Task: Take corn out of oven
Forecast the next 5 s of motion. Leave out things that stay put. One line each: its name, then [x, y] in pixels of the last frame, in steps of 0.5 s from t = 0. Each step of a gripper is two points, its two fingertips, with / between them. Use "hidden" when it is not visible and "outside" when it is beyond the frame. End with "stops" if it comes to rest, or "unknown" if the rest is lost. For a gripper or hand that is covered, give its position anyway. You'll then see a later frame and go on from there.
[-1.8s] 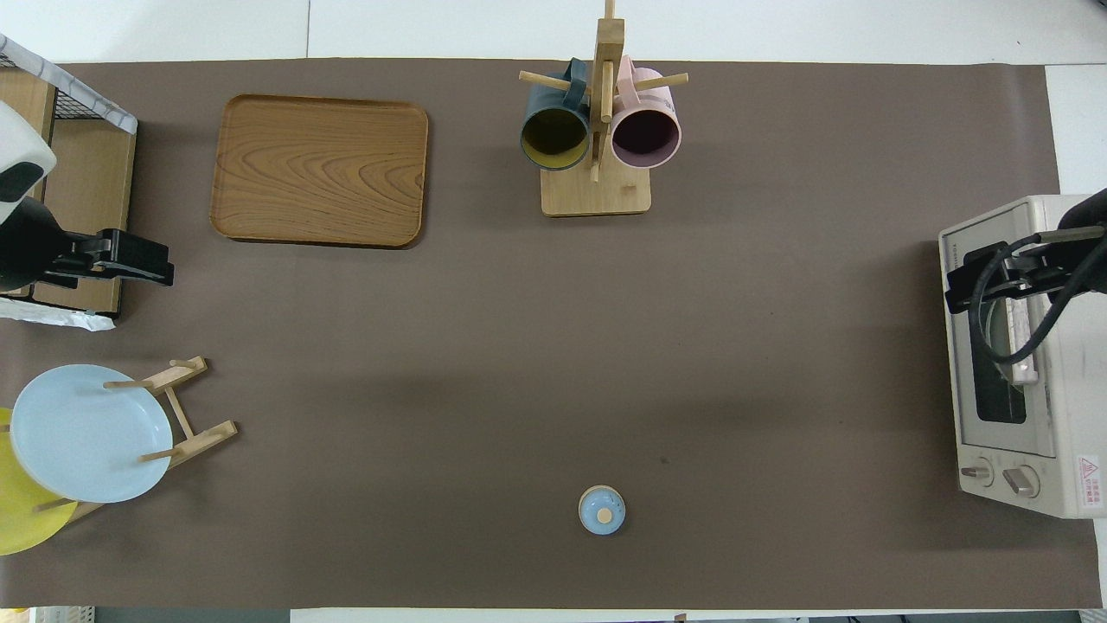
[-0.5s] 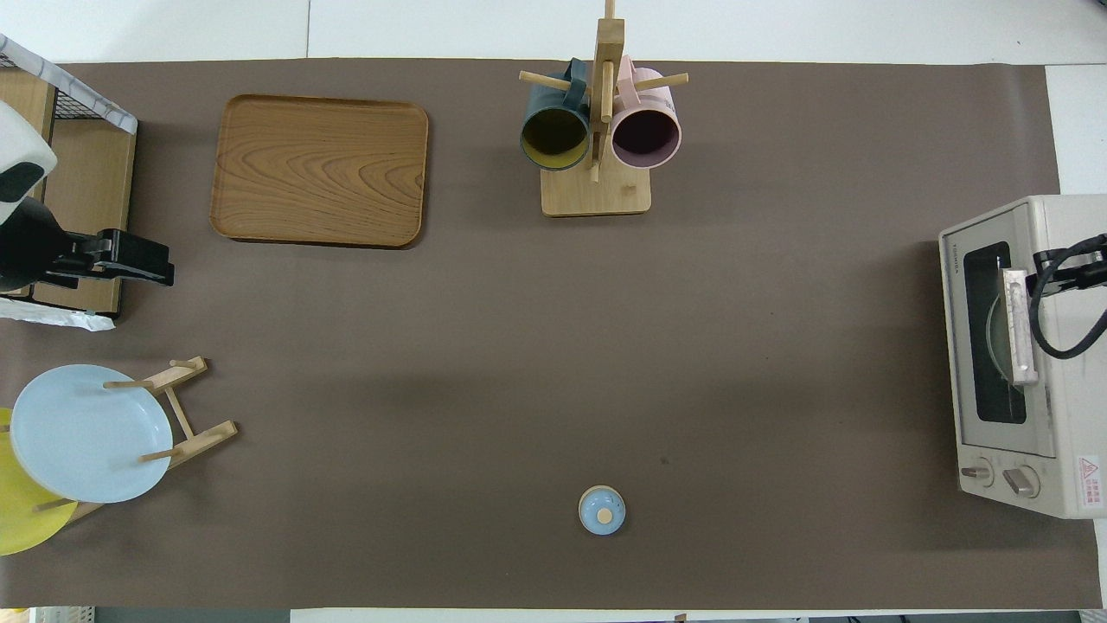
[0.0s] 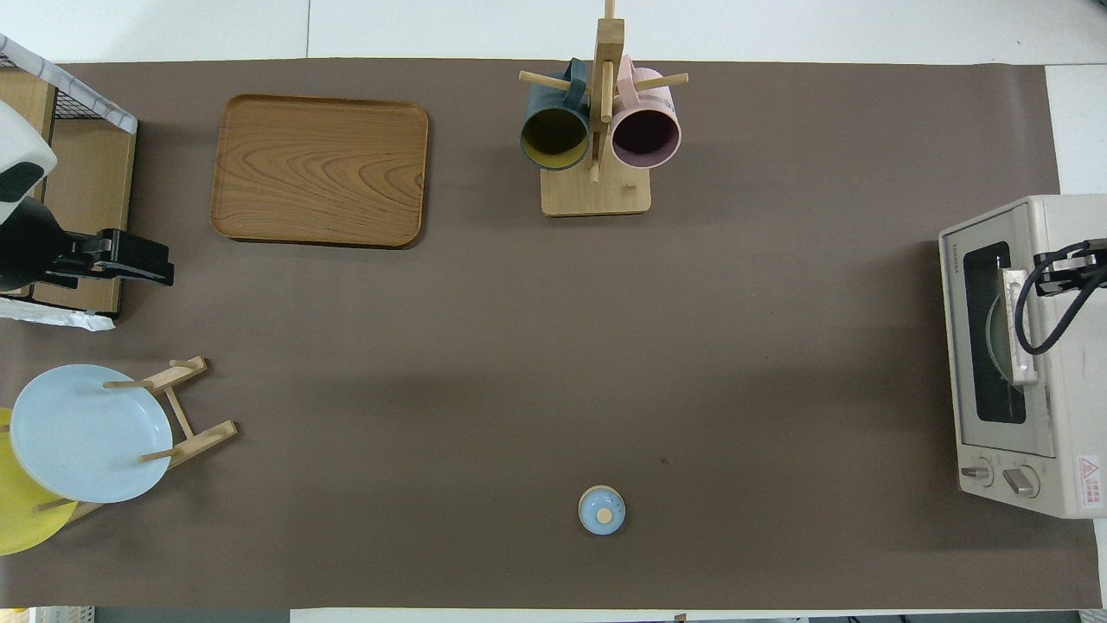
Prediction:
toaster oven door: [996, 329] [996, 329] [992, 329] [983, 329] [951, 332] [923, 334] [908, 337] [900, 339] stops
robot's right gripper: [1053, 299]/[1053, 299] [1032, 307]/[1031, 307] [1022, 313]/[1022, 313] [983, 314]/[983, 314] [932, 316]/[931, 316] [876, 317]/[875, 317] [848, 320]/[848, 320] [831, 323]/[830, 323] [827, 308]/[826, 308] [876, 314]/[846, 310] [919, 338]/[888, 333]

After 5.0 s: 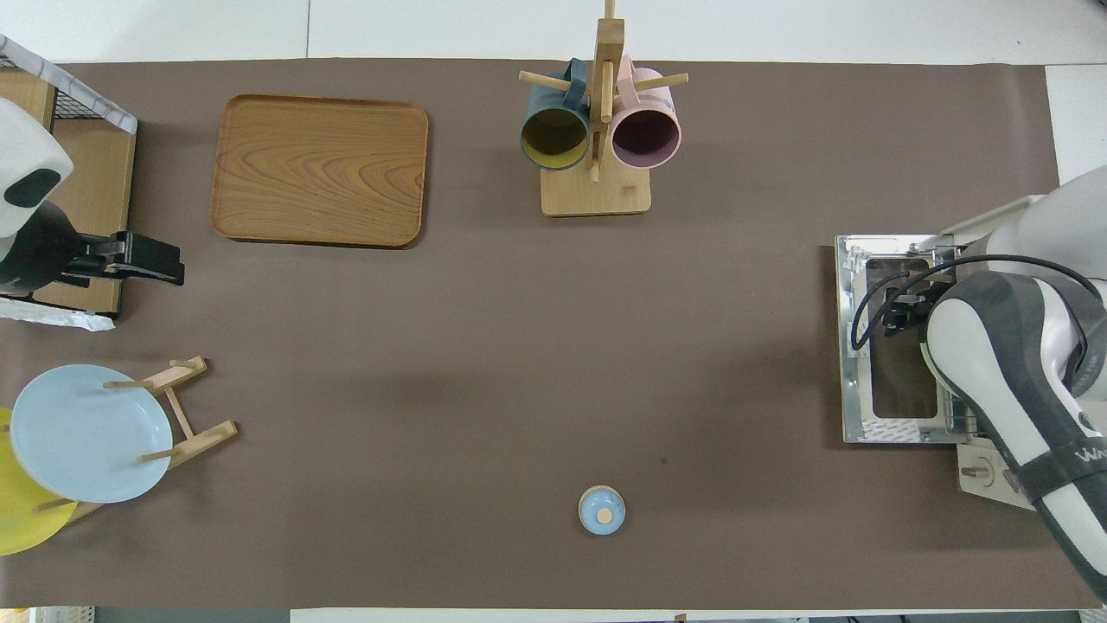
pale green plate: hidden hidden [984, 333] hidden [619, 344] [601, 343] hidden [597, 343] stops
yellow corn cob: hidden hidden hidden hidden [633, 346] [612, 347] hidden [604, 346] stops
robot's left gripper: [172, 272]/[82, 275] [171, 272]/[81, 275] [172, 272]/[81, 275] [177, 277]/[87, 280] [178, 277]/[89, 279] [183, 277]/[96, 275] [201, 276]/[117, 273] [281, 296]/[208, 281] [413, 321]/[345, 299] [549, 346]/[485, 324] [623, 343]/[565, 319]
robot's right gripper: [921, 339]/[890, 334] [937, 350]/[906, 346] [925, 348]/[921, 348] [793, 329]/[791, 329] [589, 330]/[587, 330] [540, 336]/[535, 334] [562, 320]/[545, 316] [691, 314]/[690, 314] [806, 334]/[805, 334] [818, 342]/[817, 342] [837, 341]/[836, 341]

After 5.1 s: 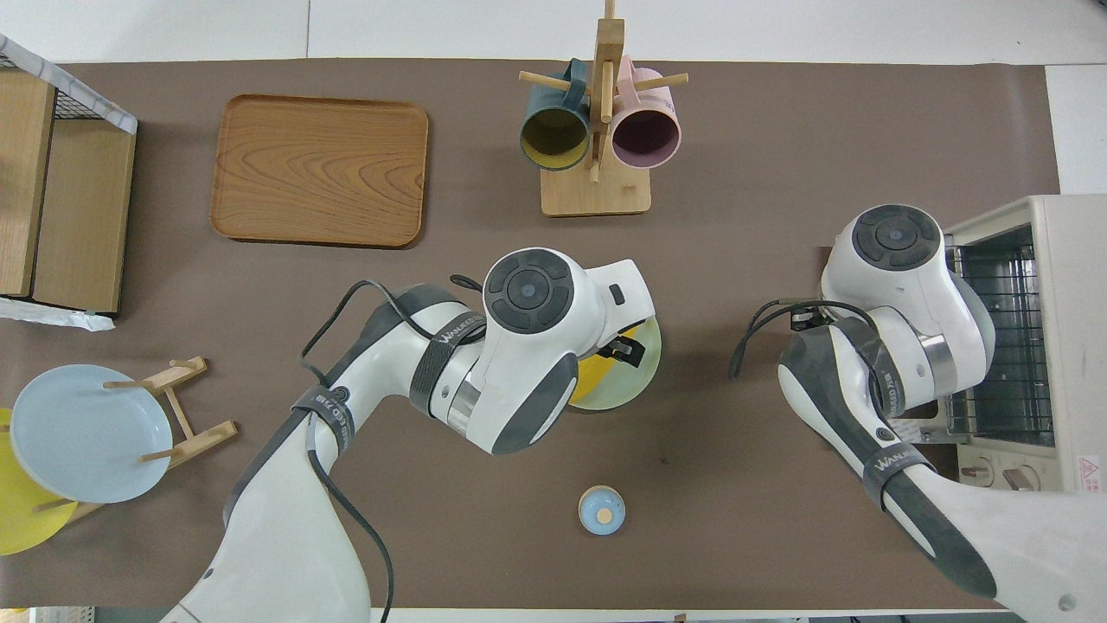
toaster oven door: [898, 339] [907, 338] [989, 329] stops
yellow corn cob: [604, 346] [604, 346] [604, 346] [587, 336] [505, 278] [360, 204] [317, 160] stops
robot's left gripper: [625, 340]/[567, 316] [635, 364]/[579, 337] [634, 375]/[583, 350] [613, 352]/[579, 340] [519, 279]/[480, 274] [374, 208]/[337, 212] [326, 161]/[292, 164] [325, 167]/[291, 166] [313, 156]/[254, 153] [218, 168]/[141, 169] [112, 268]/[10, 274]
robot's right gripper: [840, 341]/[840, 341] [901, 336]/[901, 336] [1001, 334]/[1000, 334] [1022, 353]/[1021, 353] [1043, 342]/[1040, 342] [1046, 340]/[1003, 339] [1063, 334]/[966, 332] [1059, 329]/[961, 330] [1057, 327]/[961, 326] [1066, 320]/[970, 318] [1067, 318]/[970, 316]

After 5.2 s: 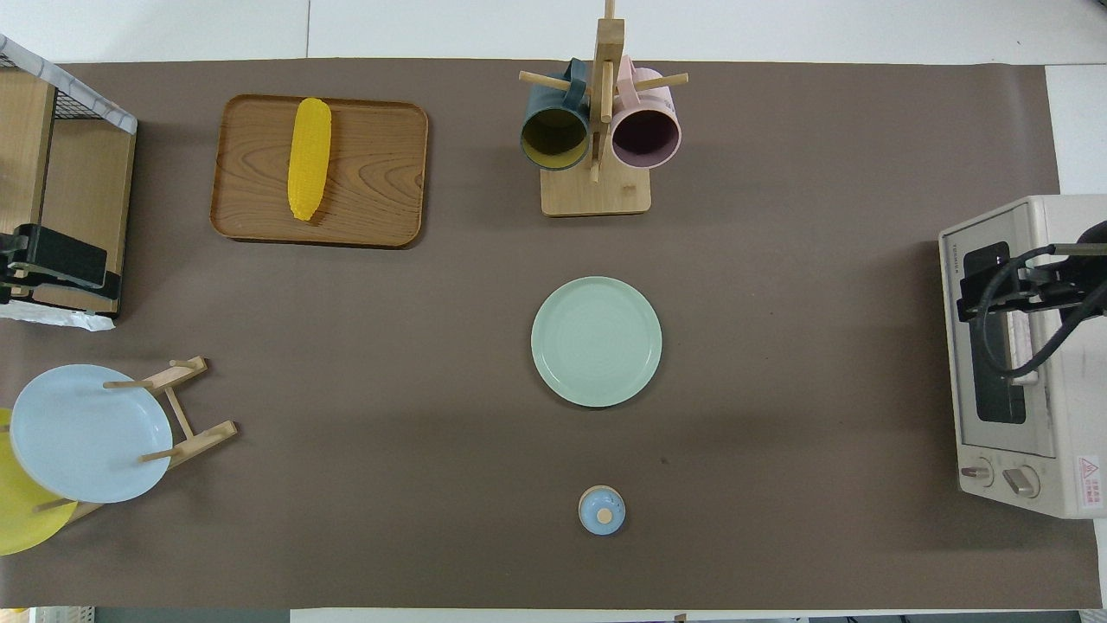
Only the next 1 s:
robot's left gripper: [109, 324]/[6, 329] [144, 285]/[50, 290] [149, 283]/[56, 288]

